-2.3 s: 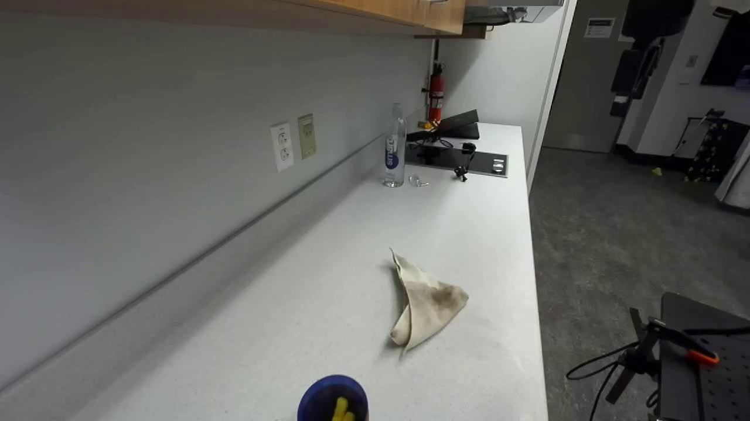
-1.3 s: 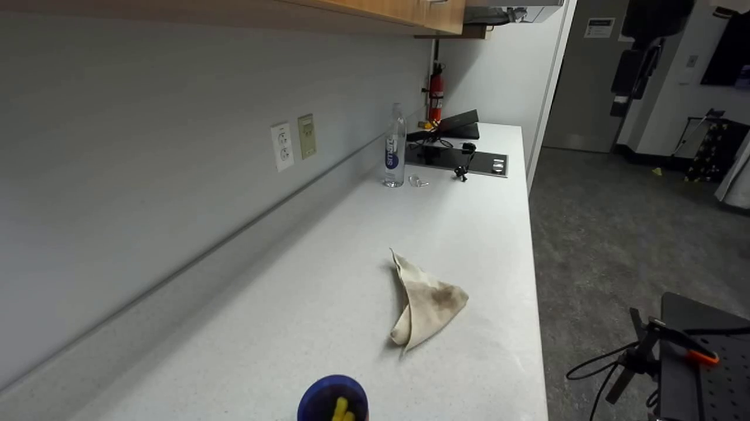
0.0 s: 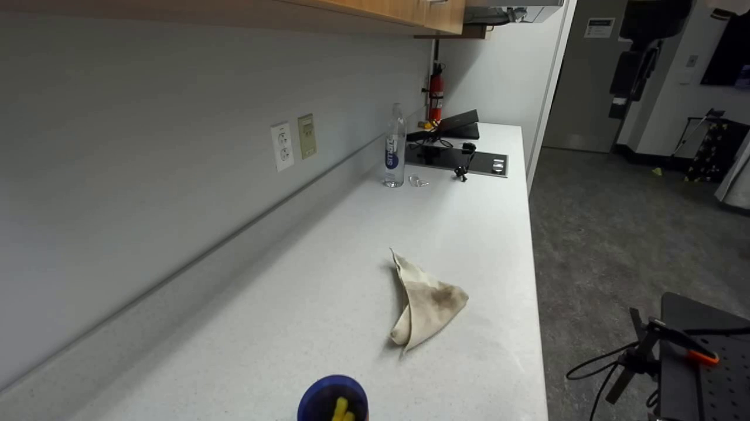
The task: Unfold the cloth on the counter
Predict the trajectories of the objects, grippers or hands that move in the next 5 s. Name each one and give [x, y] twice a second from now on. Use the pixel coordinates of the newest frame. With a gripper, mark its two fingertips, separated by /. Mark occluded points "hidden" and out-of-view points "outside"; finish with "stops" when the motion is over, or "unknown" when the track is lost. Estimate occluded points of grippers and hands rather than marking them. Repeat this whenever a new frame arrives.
gripper: [633, 99]/[617, 116] [619, 111]/[607, 126] [599, 131]/[591, 140] [575, 144]/[565, 153] [574, 148]/[564, 157] [531, 175]/[516, 188] [487, 189]/[468, 203] [486, 194]/[467, 208] [462, 209]/[438, 225] [428, 220]/[400, 235] [416, 233]/[388, 248]

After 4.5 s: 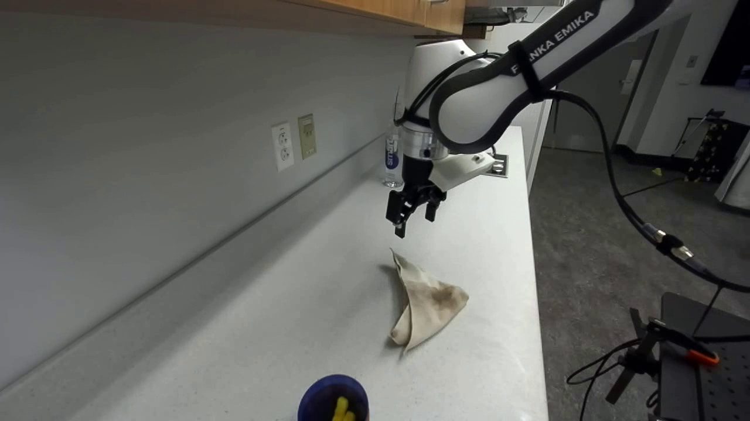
stained beige cloth: [427, 303] [427, 303] [427, 303] [427, 303] [427, 303] [423, 299] [422, 296] [428, 299] [439, 310] [452, 325] [461, 333]
gripper: [430, 219]/[402, 235] [416, 232]/[388, 247] [413, 247]/[388, 261] [416, 251]/[395, 263] [404, 261]/[395, 265] [398, 254]/[397, 254] [404, 237]/[403, 238] [435, 244]/[434, 244] [485, 264]/[484, 265] [518, 282]/[510, 294] [526, 264]/[507, 292]

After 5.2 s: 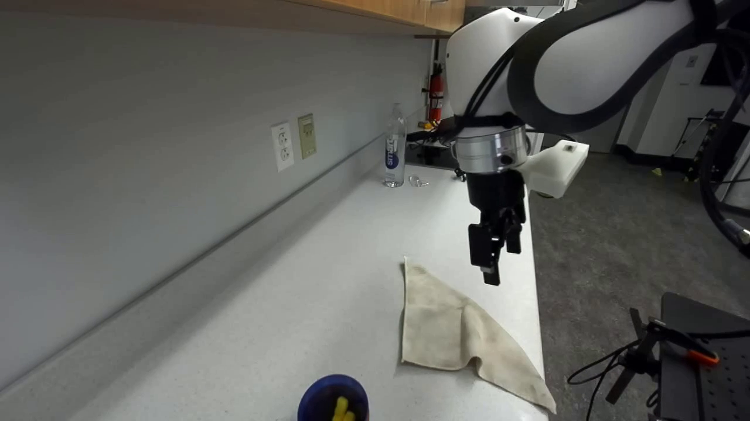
gripper: [513, 251]/[493, 280] [467, 260]/[448, 291] [445, 277]/[425, 311] [442, 286]/[422, 321] [446, 290]/[425, 326] [446, 319]/[428, 359] [432, 326]/[410, 364] [419, 325]/[396, 365] [423, 320]/[400, 359] [429, 318]/[405, 356] [430, 327]/[415, 351]

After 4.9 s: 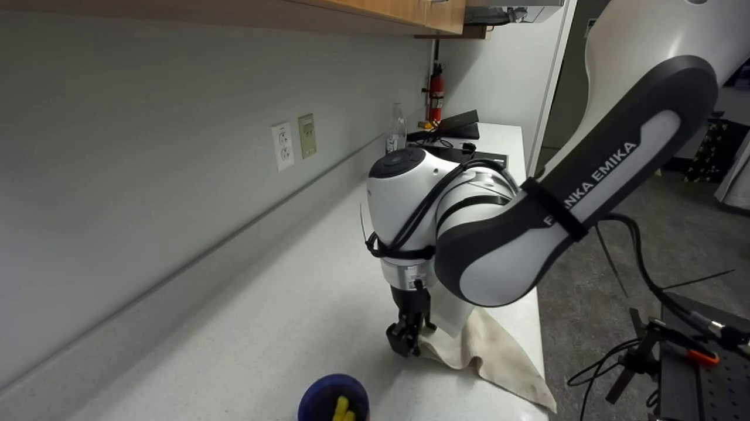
stained beige cloth: [466, 336] [466, 336] [468, 336] [467, 336] [466, 336] [466, 336] [466, 335] [468, 329] [472, 320] [482, 315] [479, 317]
gripper: [431, 326]/[414, 352] [434, 324]/[417, 351] [446, 317]/[425, 354] [444, 317]/[424, 352] [438, 312]/[419, 343] [439, 321]/[433, 329] [439, 307]/[439, 307] [456, 274]/[456, 274] [493, 252]/[493, 252] [522, 244]/[522, 244] [531, 235]/[521, 246]

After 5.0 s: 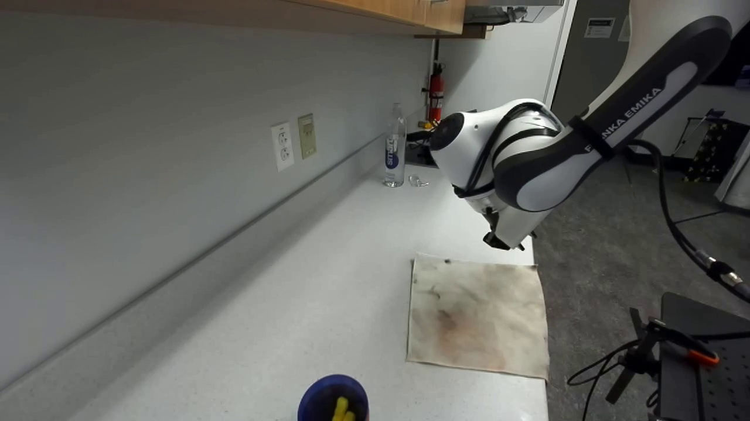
stained beige cloth: [479, 317] [479, 317] [479, 317] [479, 317] [479, 317] [479, 317] [477, 317] [468, 320] [461, 320] [455, 320] [452, 320]
gripper: [531, 235]/[521, 246] [503, 221]/[476, 247] [459, 250]/[430, 276] [447, 301]/[434, 318] [448, 331]/[448, 331] [436, 337]/[436, 338] [425, 333]/[425, 334] [400, 322]/[399, 322] [385, 317]/[385, 317] [391, 319]/[391, 319] [407, 287]/[406, 287]

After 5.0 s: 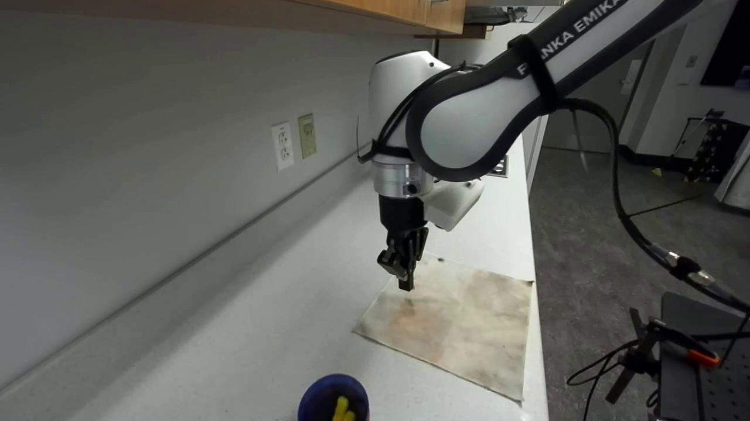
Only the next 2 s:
gripper: [407, 287]/[406, 287] [449, 287]/[449, 287] [456, 256]/[456, 256] [449, 220]/[440, 230] [452, 207]/[431, 227]

